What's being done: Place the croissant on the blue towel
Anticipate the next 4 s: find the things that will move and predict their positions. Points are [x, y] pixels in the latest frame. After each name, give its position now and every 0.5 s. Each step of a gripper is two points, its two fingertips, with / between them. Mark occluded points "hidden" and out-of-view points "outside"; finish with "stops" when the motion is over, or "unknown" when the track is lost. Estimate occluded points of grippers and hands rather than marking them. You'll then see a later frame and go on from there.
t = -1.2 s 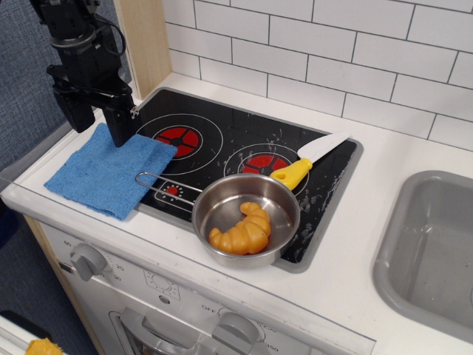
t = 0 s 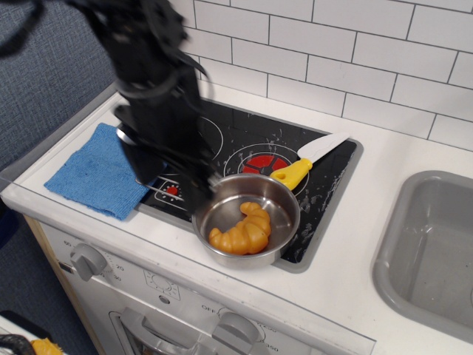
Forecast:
orange toy croissant: [244, 232] [244, 233] [241, 235] [227, 209] [206, 165] [124, 145] [75, 153] [81, 163] [86, 168]
steel pan with wire handle: [242, 219] [242, 220] [243, 223] [239, 223] [231, 220] stops
black robot gripper: [146, 182]/[194, 212] [195, 212]/[244, 241] [217, 229]/[262, 255] [208, 207]/[250, 228] [194, 159]/[234, 177] [113, 142]/[149, 158] [63, 153]/[98, 167] [68, 160]/[105, 176] [72, 163]/[111, 180]

